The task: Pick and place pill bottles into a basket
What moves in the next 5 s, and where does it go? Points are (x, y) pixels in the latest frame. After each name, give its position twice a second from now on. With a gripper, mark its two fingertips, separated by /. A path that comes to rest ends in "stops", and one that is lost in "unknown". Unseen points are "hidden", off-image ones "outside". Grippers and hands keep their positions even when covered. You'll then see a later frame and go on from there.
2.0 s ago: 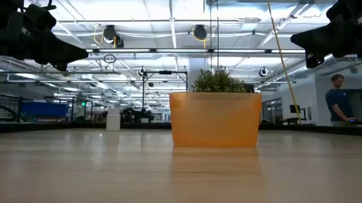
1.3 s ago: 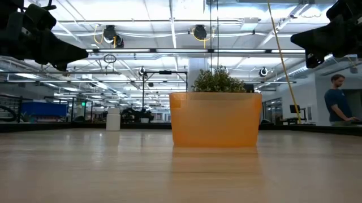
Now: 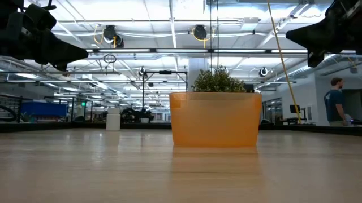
robot's right gripper: (288, 37)/(288, 38) (293, 12)/(293, 12) outside outside outside outside outside outside (361, 98)/(348, 101) (254, 51)/(253, 55) (204, 39)/(205, 42)

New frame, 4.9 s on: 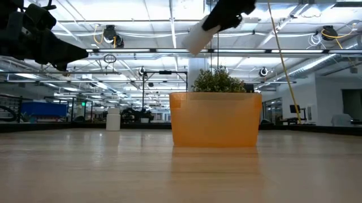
robot's right gripper: (207, 29)/(207, 33) (204, 80)/(205, 81) (209, 102)/(210, 103) (208, 102)/(209, 104) (205, 96)/(206, 99) (203, 50)/(204, 58) (209, 64)/(215, 66) (216, 85)/(225, 86) (216, 90)/(224, 91) (223, 98)/(232, 97) (220, 101)/(229, 101)

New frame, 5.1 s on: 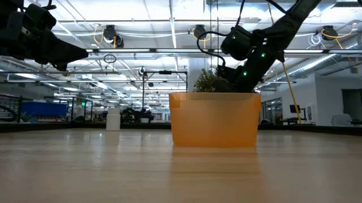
white pill bottle: hidden hidden hidden hidden hidden (213, 77) (221, 69) (225, 74) (221, 97) (216, 106) (208, 112)
robot's right gripper: (219, 101)/(228, 101) (215, 97)/(224, 99) (214, 96)/(223, 97) (215, 100)/(222, 101) (214, 98)/(219, 99) (213, 72)/(217, 74) (225, 44)/(226, 49) (229, 48)/(228, 54) (225, 80)/(225, 83) (222, 82)/(222, 86) (211, 92)/(211, 96)

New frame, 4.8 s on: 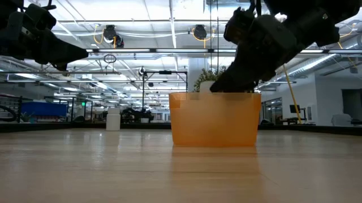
white pill bottle: (210, 111) (206, 114) (204, 117) stops
robot's left gripper: (88, 55)/(86, 53) (88, 55)/(86, 53) (88, 55)/(86, 53) (88, 55)/(86, 53) (88, 55)/(86, 53) (88, 55)/(87, 53) (88, 55)/(86, 53) (88, 55)/(86, 53) (88, 55)/(86, 53) (88, 44)/(87, 41) (92, 37)/(91, 34)
robot's right gripper: (215, 86)/(215, 90) (208, 95)/(208, 98) (212, 96)/(210, 98) (205, 81)/(202, 84) (174, 46)/(176, 53) (177, 24)/(171, 35) (238, 7)/(230, 14) (301, 0)/(300, 1) (312, 13)/(312, 13) (312, 30)/(312, 30) (303, 39)/(303, 39)

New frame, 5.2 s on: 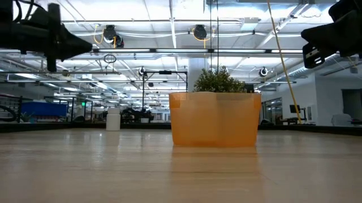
white pill bottle: (113, 120) (113, 120) (113, 120) (113, 120) (113, 120) (117, 119) (121, 118) (140, 100) (159, 81) (176, 55) (204, 54)
robot's left gripper: (92, 49)/(93, 47) (112, 75)/(114, 73) (121, 82)/(125, 81) (112, 96)/(127, 91) (111, 112)/(129, 110) (111, 115)/(125, 113) (120, 112)/(129, 111) (142, 103)/(149, 99) (165, 75)/(170, 66) (174, 54)/(178, 42) (204, 50)/(212, 40)

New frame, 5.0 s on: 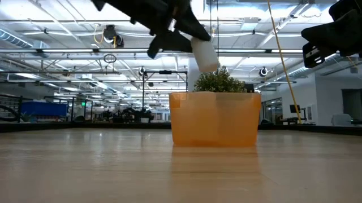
white pill bottle: (204, 117) (204, 117) (204, 117) (201, 117) (196, 117) (191, 117) stops
white pill bottle: (204, 54) (216, 79) (218, 104) (219, 116) (220, 118) stops
robot's left gripper: (204, 50)/(212, 40) (222, 67)/(233, 60) (218, 91)/(230, 89) (221, 104)/(232, 103) (222, 103)/(233, 102) (227, 99)/(242, 95) (228, 78)/(243, 71) (212, 46)/(218, 16) outside outside outside

